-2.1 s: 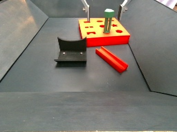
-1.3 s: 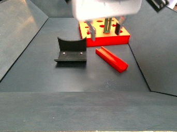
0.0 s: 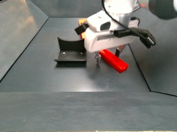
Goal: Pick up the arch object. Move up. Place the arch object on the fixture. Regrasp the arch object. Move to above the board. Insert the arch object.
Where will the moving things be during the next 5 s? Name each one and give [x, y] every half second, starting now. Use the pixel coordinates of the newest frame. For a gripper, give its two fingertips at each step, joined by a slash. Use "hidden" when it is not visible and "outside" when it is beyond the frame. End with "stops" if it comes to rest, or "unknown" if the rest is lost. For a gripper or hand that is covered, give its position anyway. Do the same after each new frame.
red arch-shaped bar: [112, 59] [110, 60] [111, 61] [111, 58] [112, 50] [115, 37] [118, 23] [109, 12] [96, 9] [84, 9] [76, 12]
gripper: [99, 62]/[115, 57] [104, 61]/[111, 59] [105, 62]/[112, 60] [104, 61]/[112, 59] [105, 51]/[113, 50] [106, 41]/[114, 39] [109, 26]/[118, 25] [101, 13]/[111, 13] [89, 9]/[99, 11] [79, 11]/[89, 13] [71, 13]/[82, 14]

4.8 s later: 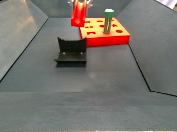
red arch-shaped bar: [79, 12] [72, 12] [71, 13] [72, 26] [72, 35] [72, 39] [72, 42] stops
gripper: [73, 13]/[84, 14] [66, 13]/[77, 14] [66, 12]/[76, 12] [67, 21]/[77, 21] [67, 38]/[76, 38] [67, 42]/[75, 42] [61, 40]/[80, 40] [58, 27]/[79, 27] [55, 10]/[78, 10] outside outside

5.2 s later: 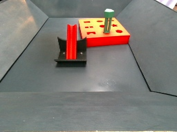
red arch-shaped bar: [72, 42] [72, 42] [72, 42] [72, 42] [72, 42] [72, 42] [71, 42] [71, 42] [70, 30] [69, 16] [68, 5]
gripper: outside outside outside outside outside [59, 9]/[81, 8] [61, 26]/[81, 26] [67, 34]/[76, 33] [66, 21]/[75, 21] [64, 6]/[75, 6] outside

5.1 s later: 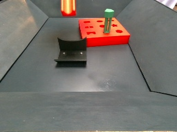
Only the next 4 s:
red arch-shaped bar: [68, 3] [81, 1] hidden hidden [94, 1] [87, 5] [89, 14] [90, 17] [91, 19]
gripper: outside outside outside outside outside outside [83, 3]/[92, 2] [85, 8]/[94, 7] [87, 12]/[95, 11]

